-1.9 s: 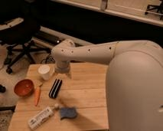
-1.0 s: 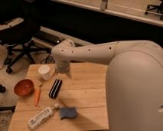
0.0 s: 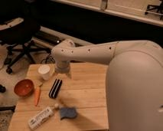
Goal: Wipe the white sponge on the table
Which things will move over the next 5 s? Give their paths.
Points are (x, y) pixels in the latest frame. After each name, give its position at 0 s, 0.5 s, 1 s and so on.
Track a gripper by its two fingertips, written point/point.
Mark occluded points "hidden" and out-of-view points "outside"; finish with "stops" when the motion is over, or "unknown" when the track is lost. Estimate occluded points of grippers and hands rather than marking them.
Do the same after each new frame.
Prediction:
robot's right gripper: (51, 77)/(69, 77) (52, 77)/(70, 76) (58, 81)/(76, 78) (59, 88)/(77, 84) (62, 97)/(80, 93) (63, 103)/(81, 99) (66, 104)/(83, 102) (67, 107)/(84, 104) (66, 108)/(84, 105) (70, 107)/(80, 106) (72, 108)/(78, 107)

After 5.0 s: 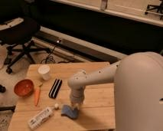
blue sponge: (70, 112) (70, 109) (70, 105) (71, 99) (72, 94) (73, 88) (79, 88) (84, 90) (86, 97) (80, 101) (72, 99)
robot's right gripper: (72, 108)/(78, 107) (72, 105)/(78, 105) (72, 99)/(77, 98) (73, 95)/(78, 94) (74, 89)/(79, 89) (75, 84)/(80, 83) (80, 81)/(85, 81) (86, 84)/(91, 84) (90, 92)/(96, 92) (83, 96)/(89, 96) (74, 94)/(79, 93)

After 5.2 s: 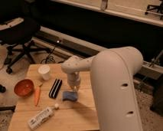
blue sponge: (70, 96) (74, 90) (79, 84) (88, 90) (85, 97) (73, 101) (69, 94) (76, 86) (87, 86) (90, 97) (83, 99)
robot's right gripper: (72, 91)/(77, 90) (73, 82)/(78, 81) (81, 79)/(86, 78) (91, 85)/(96, 85) (90, 93)/(95, 93) (77, 98)/(82, 96) (70, 89)/(75, 88) (77, 81)/(81, 80) (88, 80)/(93, 80) (94, 92)/(100, 92) (84, 100)/(89, 99)

